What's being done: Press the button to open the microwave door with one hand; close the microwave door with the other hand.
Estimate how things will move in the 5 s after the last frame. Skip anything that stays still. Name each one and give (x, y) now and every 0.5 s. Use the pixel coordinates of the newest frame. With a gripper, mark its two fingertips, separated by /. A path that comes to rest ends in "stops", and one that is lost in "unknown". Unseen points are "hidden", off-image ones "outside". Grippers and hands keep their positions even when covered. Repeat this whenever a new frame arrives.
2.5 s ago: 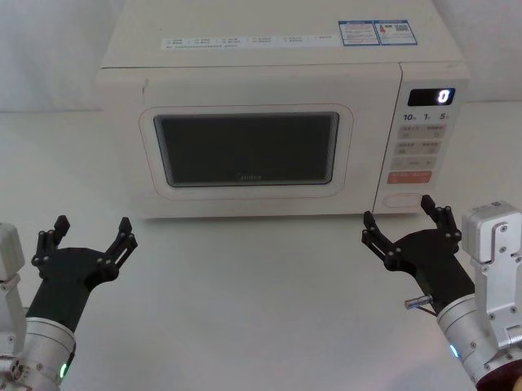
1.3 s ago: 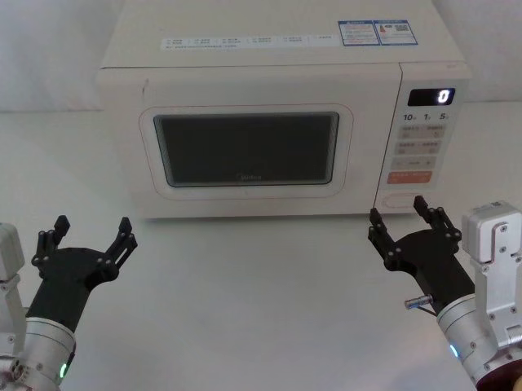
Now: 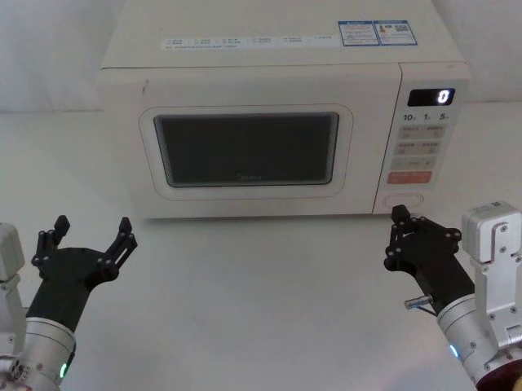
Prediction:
right gripper: (396, 208)/(402, 206) (397, 202)/(403, 201) (413, 195)/(419, 194) (430, 201)/(436, 200) (422, 205)/(428, 205) (411, 198)/(417, 197) (408, 199)/(414, 198) (407, 199)/(412, 198) (408, 197)/(413, 197) (405, 196)/(411, 195) (402, 195)/(408, 194)

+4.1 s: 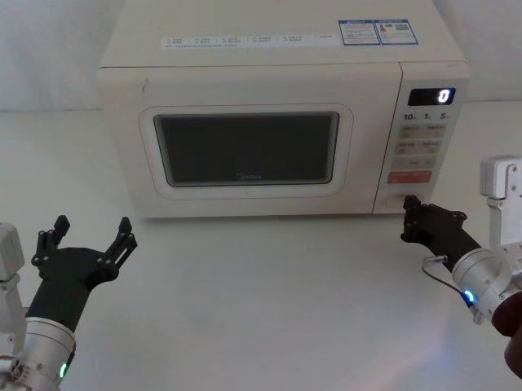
white microwave door with window: (251, 140) (250, 140) (250, 139) (247, 139) (245, 139) (238, 148) (193, 189) (148, 231) (134, 244) stops
right gripper: (408, 196)/(414, 196) (405, 195)/(410, 195) (401, 195)/(407, 194) (396, 193)/(403, 193) (392, 192)/(399, 192) (395, 193)/(401, 193) (405, 195)/(411, 195) (416, 198)/(422, 197) (424, 196)/(430, 196) (459, 190)/(465, 189) (496, 185)/(502, 184)

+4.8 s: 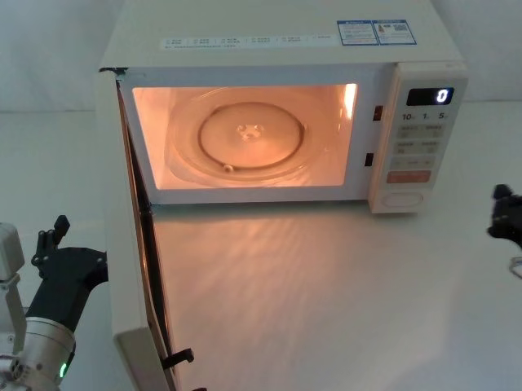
left gripper: (63, 218)/(125, 219) (63, 218)/(125, 219) (63, 218)/(125, 219) (63, 218)/(125, 219) (63, 218)/(125, 219) (64, 217)/(124, 219) (70, 217)/(117, 219) (76, 217)/(111, 219) (82, 217)/(105, 219) (86, 219)/(100, 220) (90, 220)/(95, 221)
right gripper: (498, 186)/(504, 185) (493, 184)/(499, 183) (488, 183)/(494, 182) (483, 181)/(492, 179) (473, 180)/(501, 176) (463, 181)/(511, 174) (461, 182)/(513, 174) stops

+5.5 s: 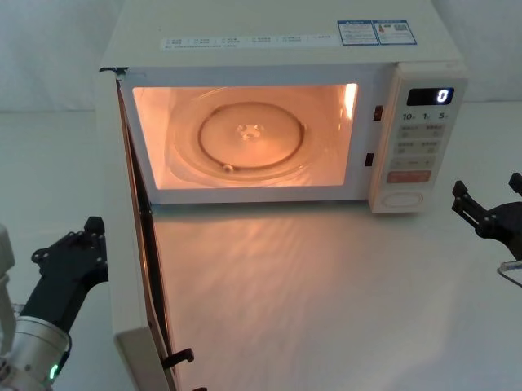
white microwave door with window: (134, 244) (134, 244) (134, 244) (147, 243) (199, 226) (241, 198) (251, 178) (253, 166) (254, 160) (254, 155) (253, 148)
left gripper: (93, 218)/(99, 218) (77, 222)/(84, 224) (72, 204)/(79, 208) (95, 182)/(102, 187) (156, 169)/(163, 175) (229, 159)/(235, 164) (276, 148)/(282, 152) (304, 131)/(310, 136) (323, 128)/(328, 132) (331, 122)/(337, 125) (326, 106)/(332, 109)

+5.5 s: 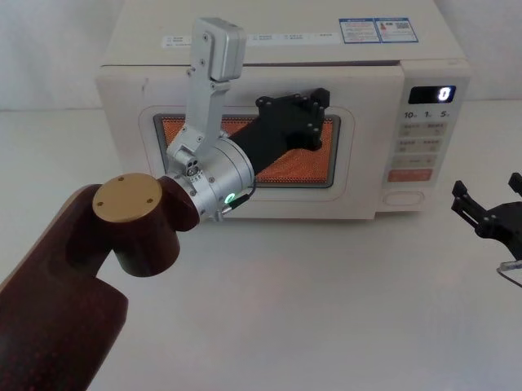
left gripper: (321, 90)/(327, 92) (322, 91)/(329, 95) (316, 88)/(322, 91) (265, 107)/(272, 109) (215, 126)/(222, 128) (165, 145)/(172, 146) (112, 151)/(119, 152) (59, 158)/(66, 158) (58, 173)/(65, 173) (66, 186)/(73, 186) (68, 194)/(76, 194)

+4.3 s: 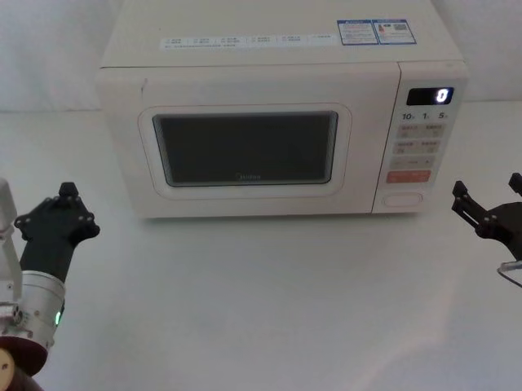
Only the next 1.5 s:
left gripper: (65, 183)/(72, 183) (67, 191)/(75, 191) (69, 199)/(78, 199) (57, 196)/(92, 195)

